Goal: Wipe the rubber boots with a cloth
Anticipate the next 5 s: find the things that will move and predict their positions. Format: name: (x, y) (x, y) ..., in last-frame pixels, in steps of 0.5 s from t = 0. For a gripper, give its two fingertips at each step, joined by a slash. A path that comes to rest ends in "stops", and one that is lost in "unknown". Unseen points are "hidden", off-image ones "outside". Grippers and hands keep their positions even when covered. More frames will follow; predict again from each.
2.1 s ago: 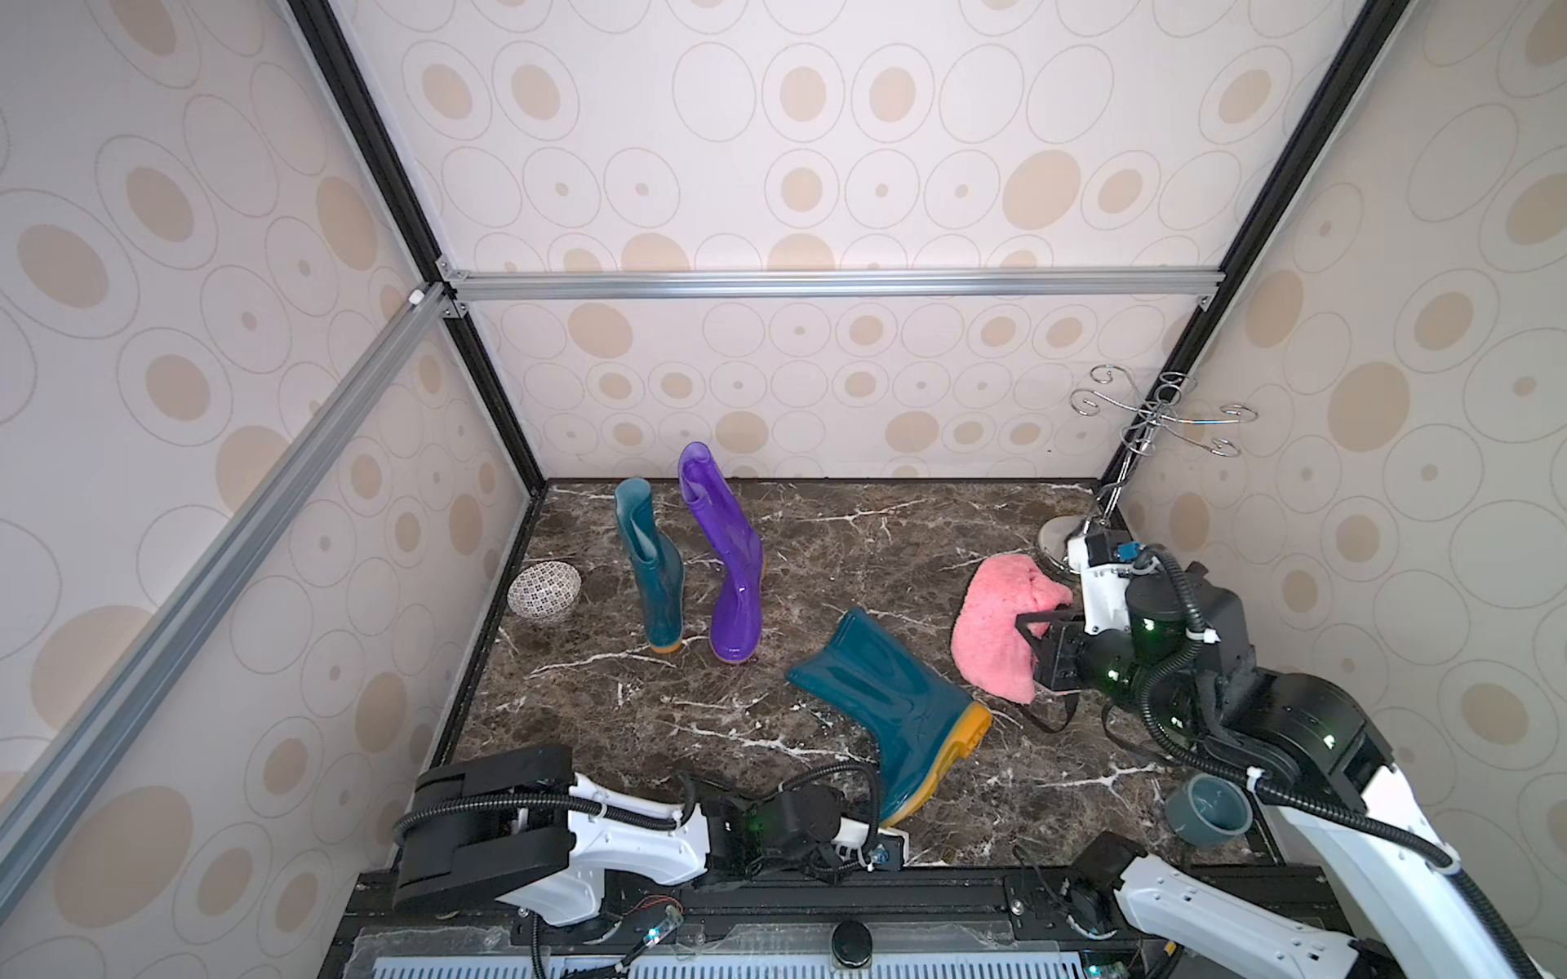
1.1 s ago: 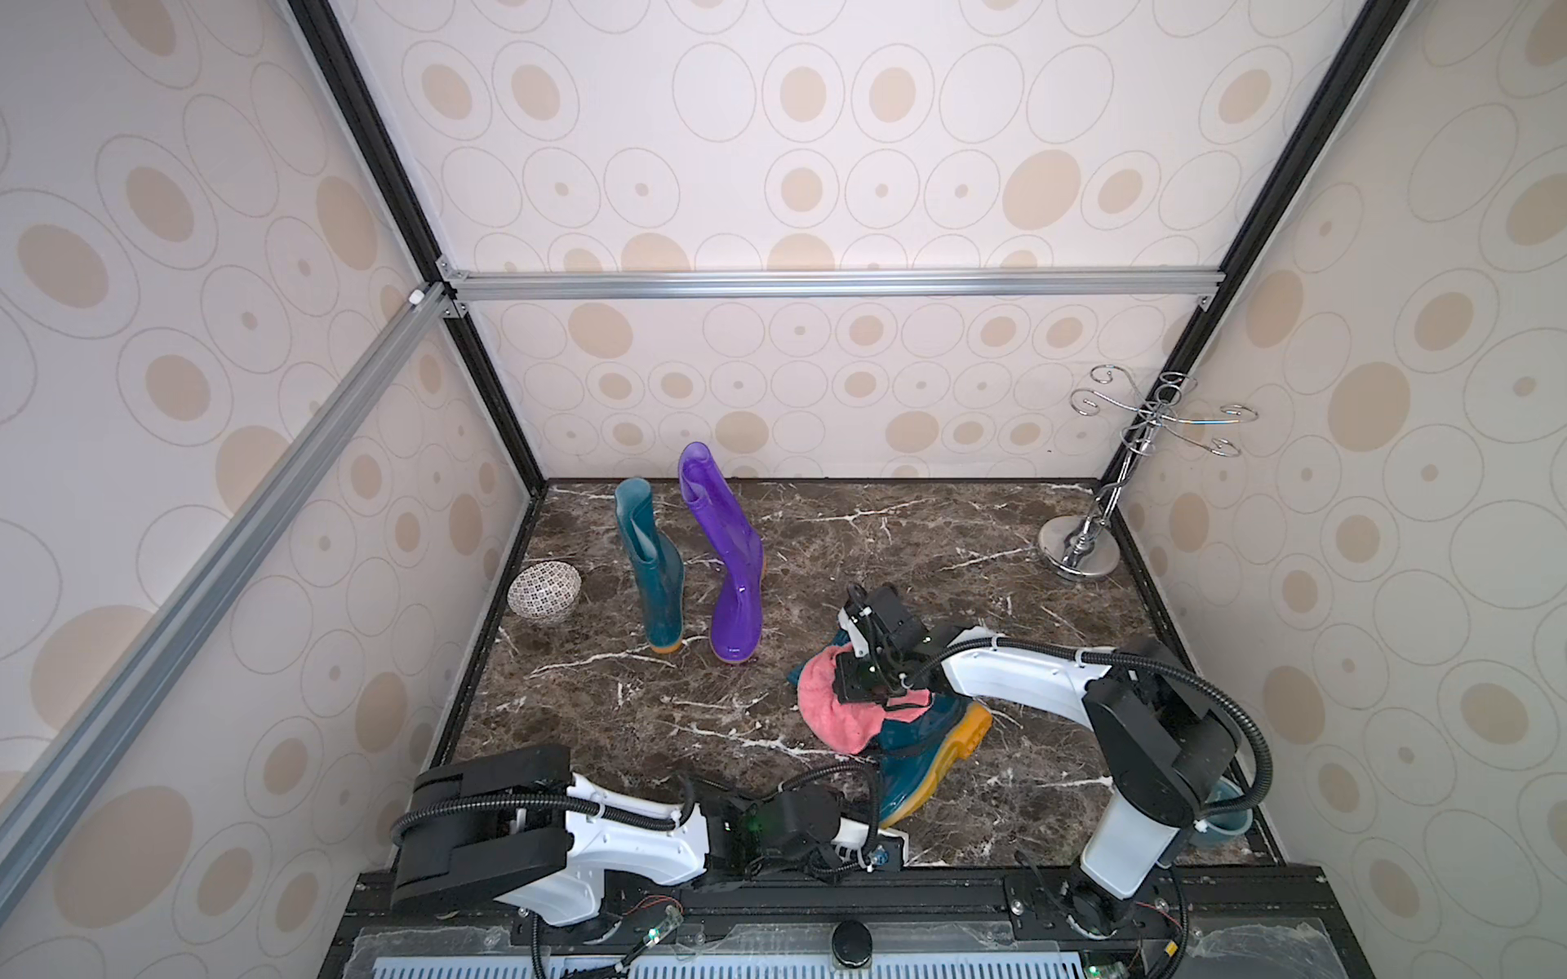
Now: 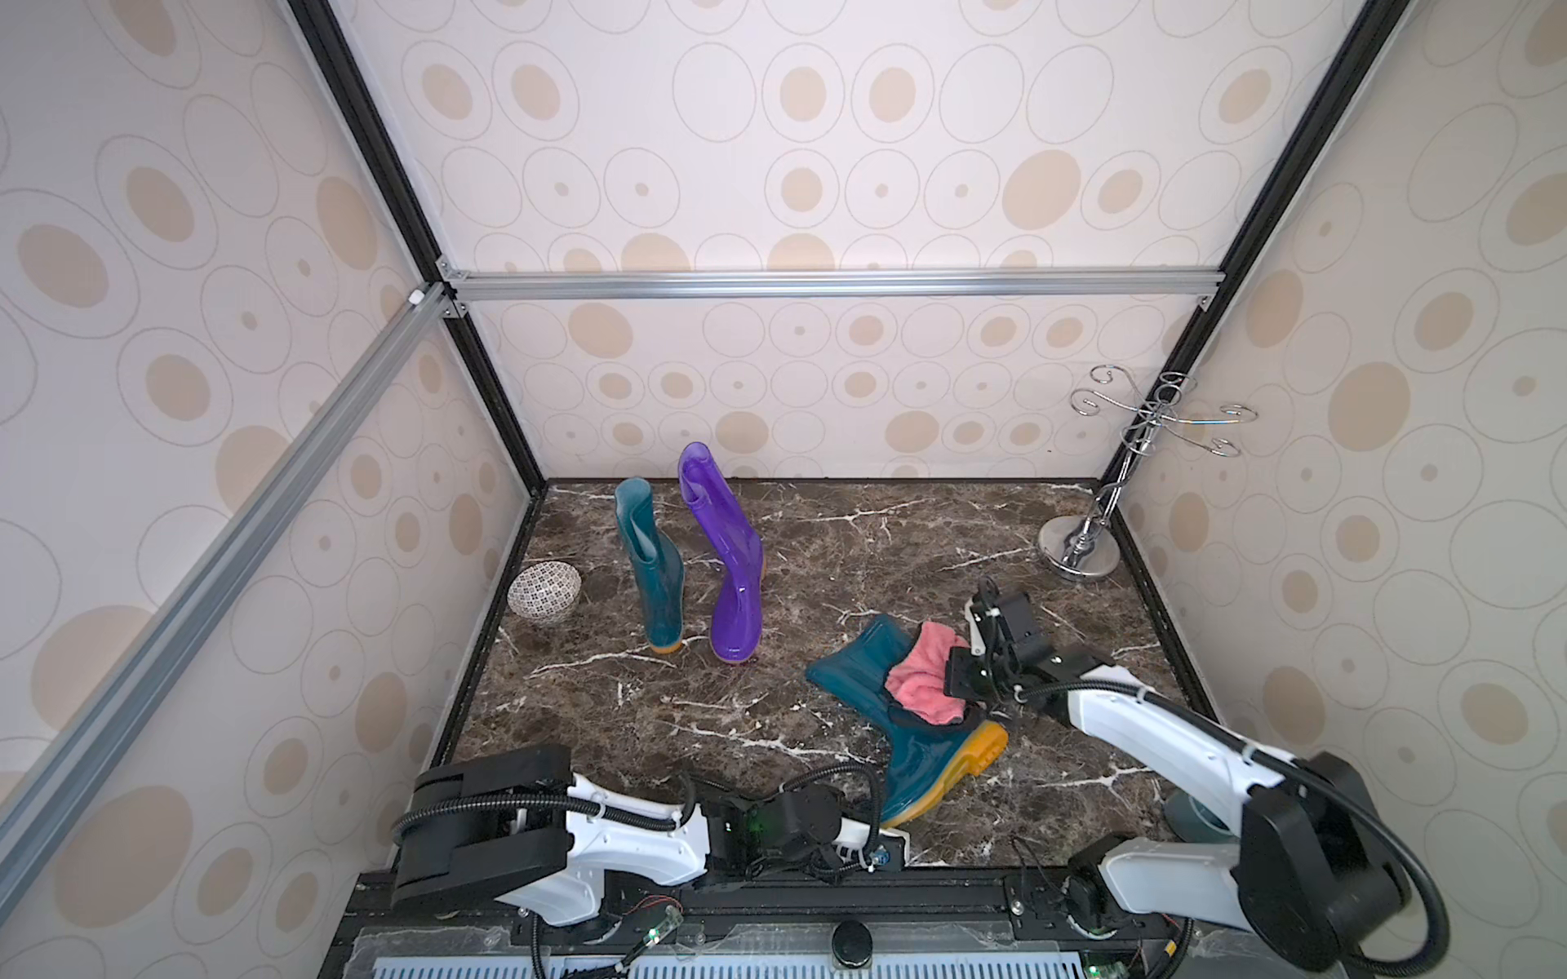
teal rubber boot with yellow sole: (913, 717) (923, 720) (923, 720) (923, 720) (923, 720) (923, 720) (923, 720) (915, 661) (874, 583) (876, 542) (861, 568)
pink and grey cloth: (930, 673) (984, 673) (1014, 634) (1032, 632) (1042, 634) (1044, 635) (1047, 638) (1046, 651) (1043, 646) (1033, 657) (1019, 665)
robot's left gripper: (874, 824)/(874, 829) (877, 821)/(877, 832) (893, 756)/(907, 815) (862, 657)/(908, 691) (850, 708)/(890, 697) (849, 707)/(889, 689) (862, 697)/(886, 686) (881, 637)/(881, 637) (887, 536)/(887, 536) (887, 519)/(887, 519) (862, 548)/(863, 548)
robot's right gripper: (952, 671)/(953, 671) (1006, 663)/(1006, 663) (1033, 625)/(1034, 625) (1054, 623)/(1055, 623) (1062, 626)/(1062, 626) (1062, 626)/(1063, 626) (1067, 630)/(1068, 629) (1062, 647)/(1062, 647) (1063, 632)/(1064, 632) (1050, 648)/(1050, 648) (1035, 655)/(1035, 655)

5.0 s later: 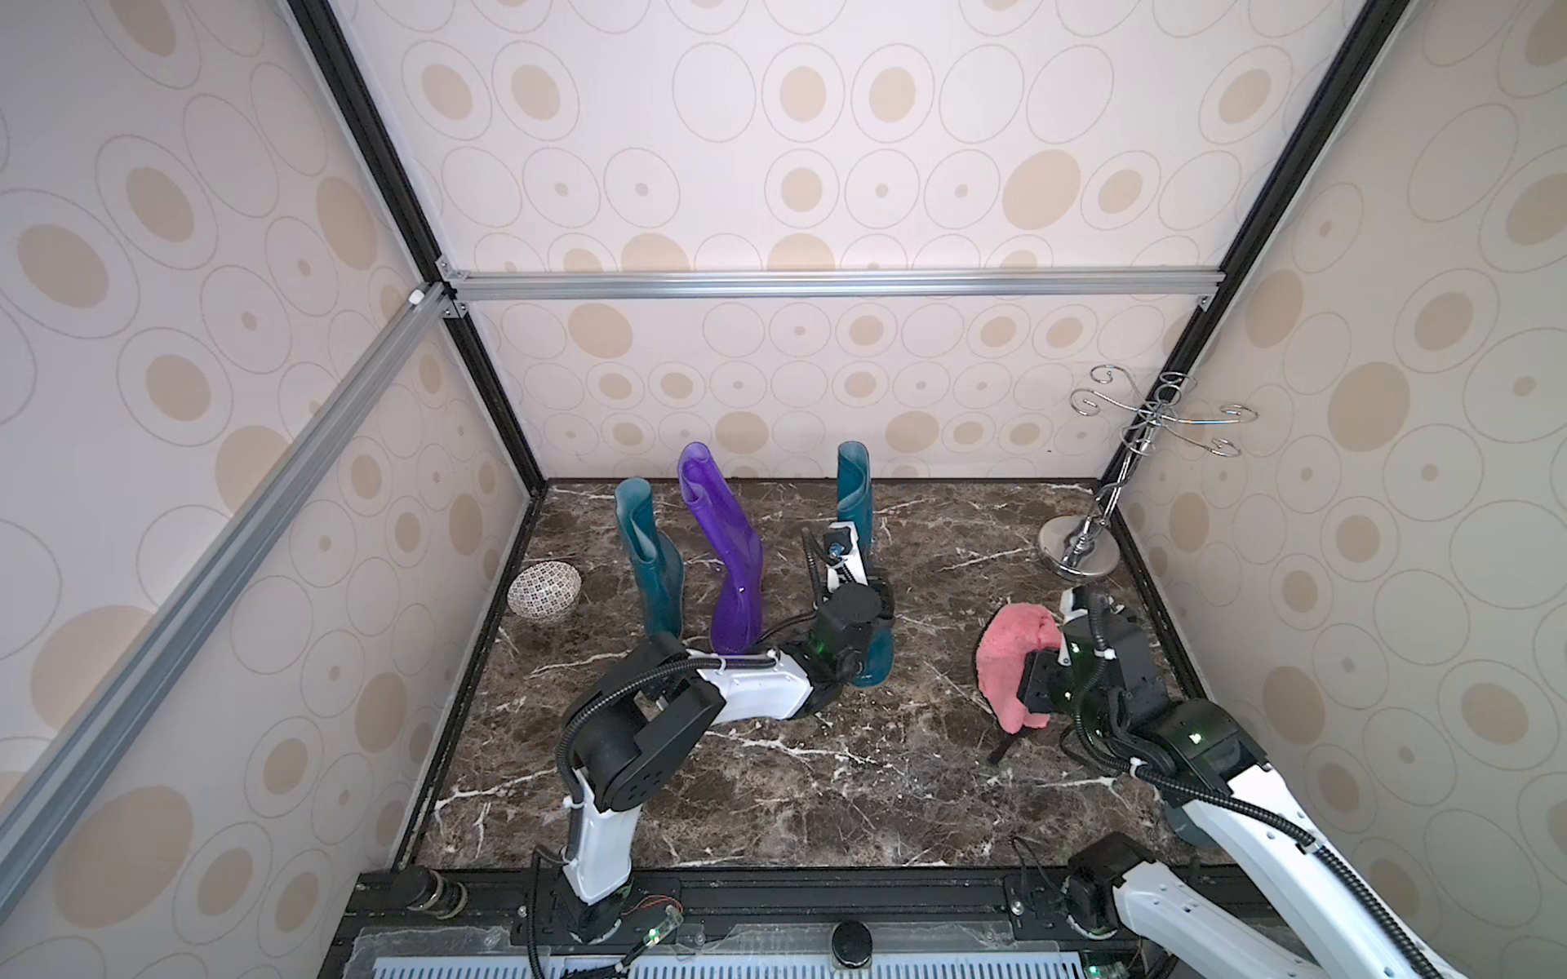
pink and grey cloth: (1019, 666) (995, 679) (981, 683) (978, 686) (987, 693) (1004, 712) (1027, 700) (1033, 681) (1021, 661) (1025, 664) (1011, 676)
robot's left gripper: (863, 548)/(863, 548) (859, 564)/(877, 562) (849, 567)/(893, 564) (847, 550)/(908, 550) (867, 532)/(934, 540) (862, 492)/(939, 508) (838, 514)/(918, 546) (879, 598)/(939, 670) (1000, 692)/(1034, 764) (992, 629)/(1039, 687) (996, 629)/(1015, 646)
robot's right gripper: (1034, 654)/(1034, 655) (1008, 663)/(1009, 663) (993, 666)/(993, 666) (984, 666)/(998, 669) (968, 648)/(1024, 663) (991, 630)/(1056, 649) (994, 612)/(1065, 620) (1009, 599)/(1079, 603) (1006, 577)/(1059, 587) (1014, 609)/(1050, 618) (995, 610)/(1026, 622)

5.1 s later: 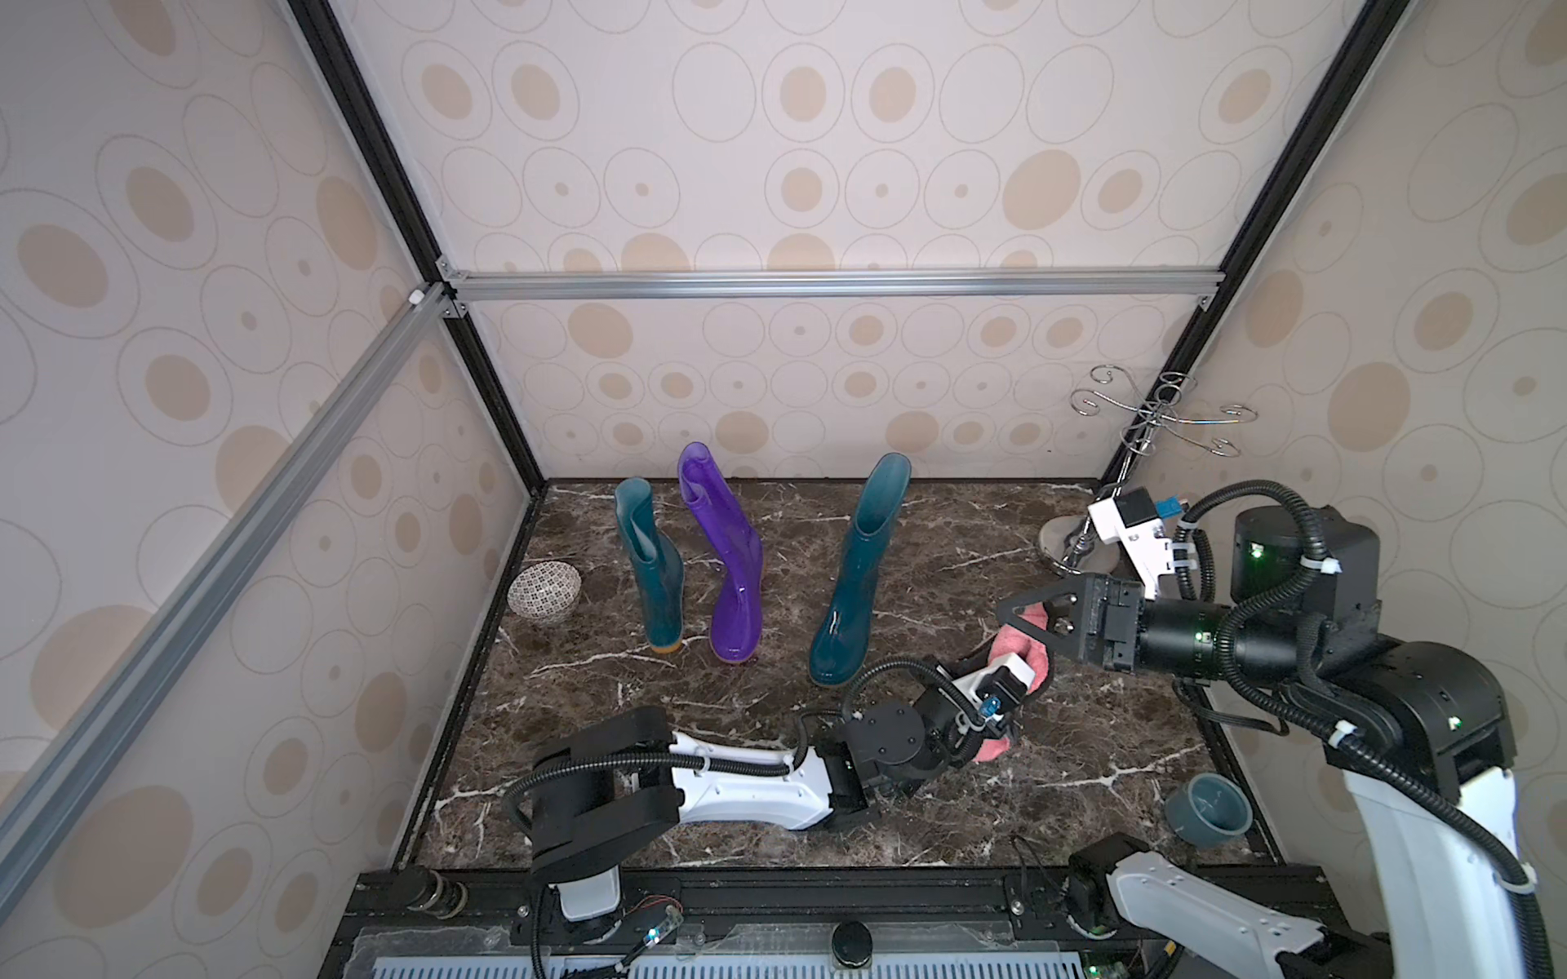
pink and grey cloth: (1009, 678) (986, 696) (989, 761) (987, 764) (972, 720) stops
robot's left gripper: (1008, 635)/(1010, 636) (977, 678)/(978, 679) (968, 645)/(1018, 712) (967, 631)/(1012, 696) (961, 610)/(1020, 657) (923, 580)/(989, 624) (676, 549)/(758, 560) (521, 630)/(595, 600) (503, 666)/(570, 629) (508, 663)/(570, 627) (559, 638)/(620, 618)
robot's right gripper: (995, 611)/(1026, 622) (1042, 579)/(1102, 586) (1022, 579)/(1087, 587) (1009, 592)/(1070, 598) (1036, 660)/(1081, 655) (1017, 655)/(1080, 655) (1011, 592)/(1082, 605) (1033, 574)/(1101, 592) (1022, 589)/(1087, 600) (1019, 586)/(1083, 593) (1013, 604)/(1073, 610)

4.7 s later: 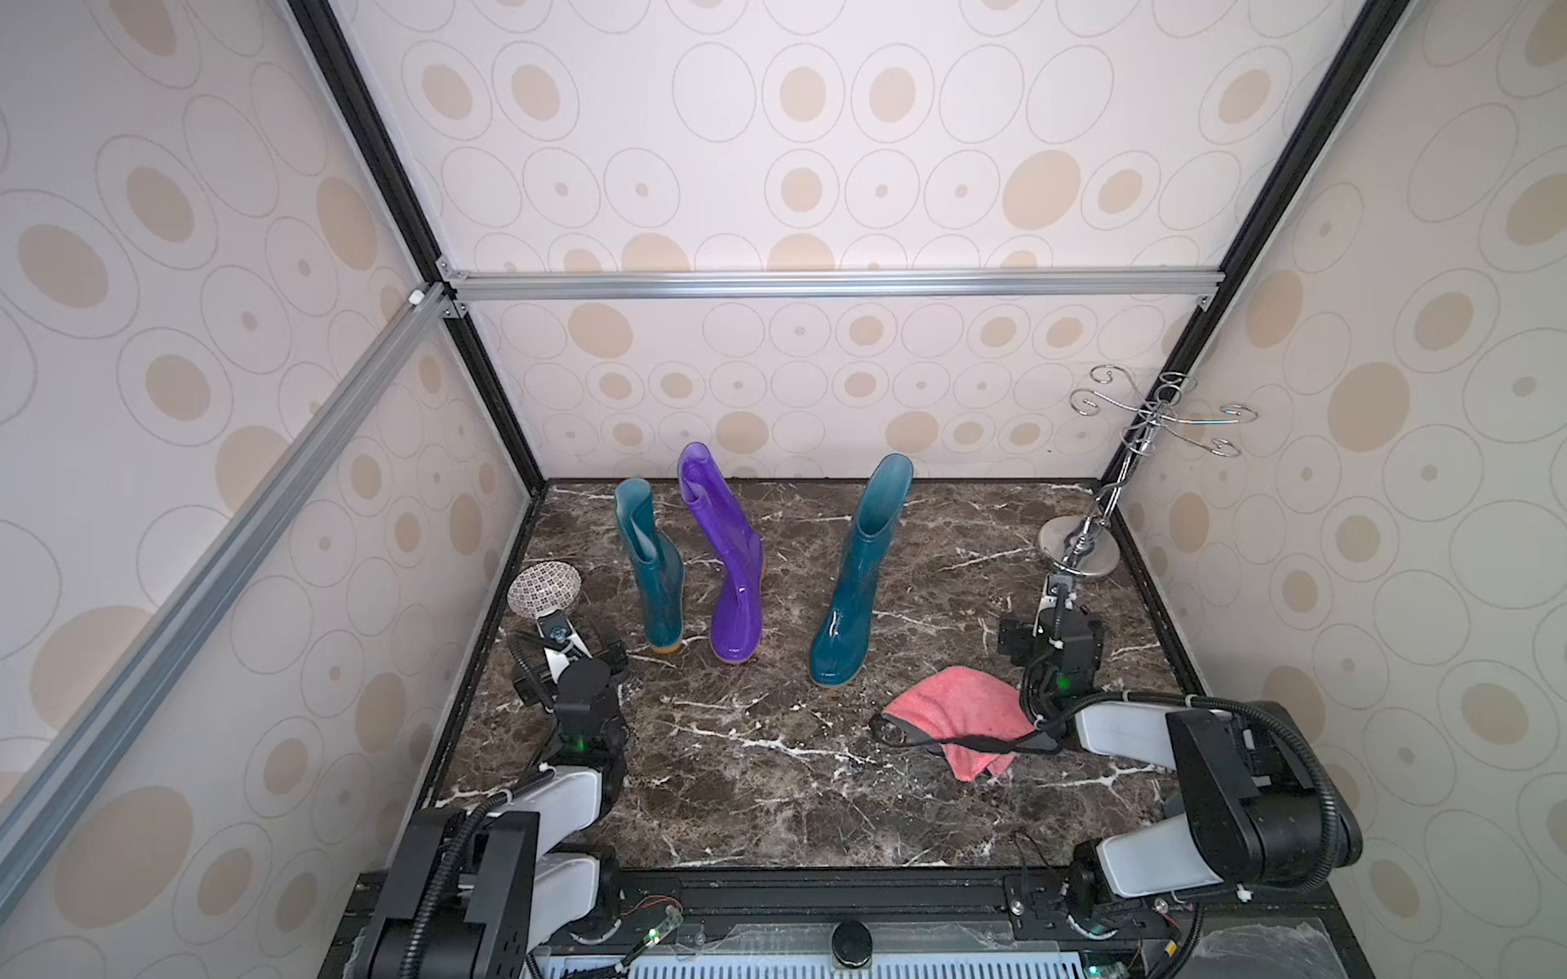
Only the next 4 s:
robot's left gripper: (525, 650)/(588, 619) (571, 631)/(632, 616) (570, 623)/(631, 608) (569, 622)/(631, 606) (583, 611)/(645, 602) stops

